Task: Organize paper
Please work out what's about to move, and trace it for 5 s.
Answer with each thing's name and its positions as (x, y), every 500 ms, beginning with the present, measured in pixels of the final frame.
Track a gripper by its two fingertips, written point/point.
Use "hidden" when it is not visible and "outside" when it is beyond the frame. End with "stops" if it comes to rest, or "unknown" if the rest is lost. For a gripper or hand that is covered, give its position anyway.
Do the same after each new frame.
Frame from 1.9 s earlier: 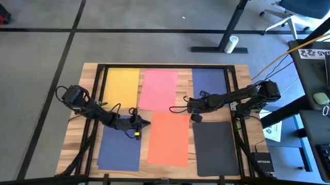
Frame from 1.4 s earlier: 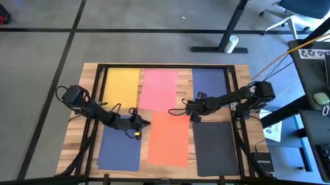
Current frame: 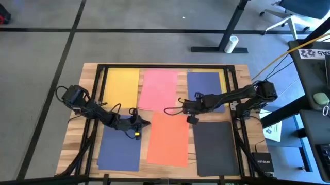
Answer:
blue paper sheet: (205, 92) (199, 97) (193, 102) (189, 105) (188, 106) (188, 106) (187, 106) (186, 107) (185, 107) (185, 107) (181, 107)
left gripper: (151, 123)/(151, 122) (158, 121)/(158, 119) (165, 118)/(165, 116) (171, 116)/(171, 114) (172, 115)/(172, 113) (172, 114)/(172, 112) (172, 114)/(173, 112) (172, 116)/(173, 111) (172, 117)/(173, 110) (174, 120)/(176, 113) (172, 120)/(172, 118)
right gripper: (190, 107)/(190, 106) (185, 109)/(185, 107) (180, 110)/(180, 108) (177, 110)/(177, 109) (176, 111)/(176, 109) stops

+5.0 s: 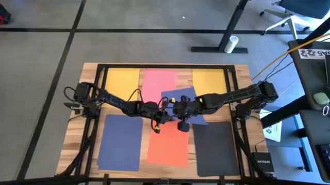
blue paper sheet: (181, 107) (170, 115) (157, 123) (139, 131) (122, 139) (117, 141) stops
left gripper: (172, 120)/(172, 118) (157, 128)/(157, 127) (141, 137)/(142, 135) (125, 146)/(125, 145) (108, 155)/(108, 154) (104, 158)/(105, 156) (104, 158)/(105, 157) (104, 159)/(107, 156) (116, 156)/(118, 152) (133, 146)/(134, 143) (148, 127)/(148, 126)
right gripper: (174, 112)/(174, 108) (177, 111)/(177, 106) (178, 109)/(178, 104) (178, 109)/(178, 104) (178, 109)/(178, 104) (178, 109)/(178, 104) (178, 109)/(178, 103) (178, 109)/(178, 103) (183, 110)/(183, 104) (187, 112)/(188, 107) (192, 109)/(192, 105)

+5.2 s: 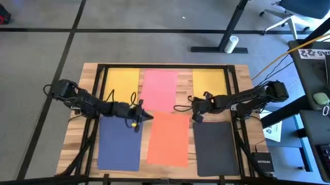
yellow paper sheet: (210, 87) (210, 87) (210, 86) (208, 87) (204, 88) (200, 89) stops
left gripper: (154, 118)/(154, 117) (153, 114)/(153, 113) (153, 109)/(153, 108) (155, 107)/(155, 105) (157, 105)/(157, 102) (160, 104)/(160, 99) (161, 105)/(161, 99) (162, 107)/(162, 101) stops
right gripper: (194, 107)/(194, 103) (194, 105)/(194, 102) (193, 103)/(194, 101) (192, 102)/(192, 100) (189, 102)/(189, 100) (186, 102)/(187, 101) stops

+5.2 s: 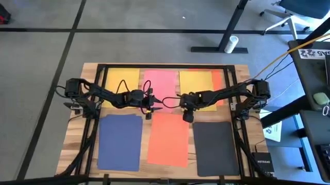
right gripper: (184, 104)/(185, 102) (185, 103)/(185, 101) (184, 103)/(184, 101) (183, 103)/(184, 101) (183, 103)/(184, 101) (183, 103)/(184, 101) (182, 103)/(183, 101) (181, 103)/(181, 102) (181, 104)/(181, 102) (180, 104)/(180, 103) (178, 104)/(178, 103)

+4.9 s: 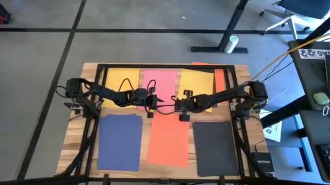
yellow paper sheet: (195, 90) (190, 94) (189, 95) (190, 96) (182, 96) (175, 96) (164, 95) (148, 94) (139, 94) (134, 96) (137, 95)
left gripper: (164, 106)/(164, 101) (168, 104)/(168, 100) (173, 104)/(173, 100) (174, 104)/(174, 103) (165, 103)/(165, 101) (156, 102)/(156, 100) (145, 101)/(145, 100) (130, 102)/(130, 100) (121, 103)/(121, 101) (117, 104)/(117, 102) (119, 103)/(119, 101)

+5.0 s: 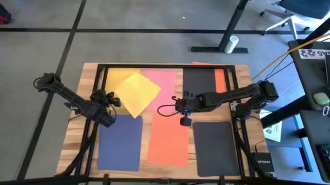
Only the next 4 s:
yellow paper sheet: (137, 95) (137, 93) (139, 95) (141, 96) (143, 98) (147, 99) stops
left gripper: (119, 103)/(119, 101) (120, 101)/(120, 99) (122, 102)/(122, 101) (123, 103)/(123, 102) (125, 105)/(125, 103) (133, 105)/(133, 103) (134, 105)/(134, 104) (136, 113)/(136, 110) (144, 116)/(143, 111)
right gripper: (177, 108)/(177, 103) (177, 108)/(177, 103) (175, 105)/(176, 100) (173, 101)/(174, 96) (171, 97)/(172, 92) stops

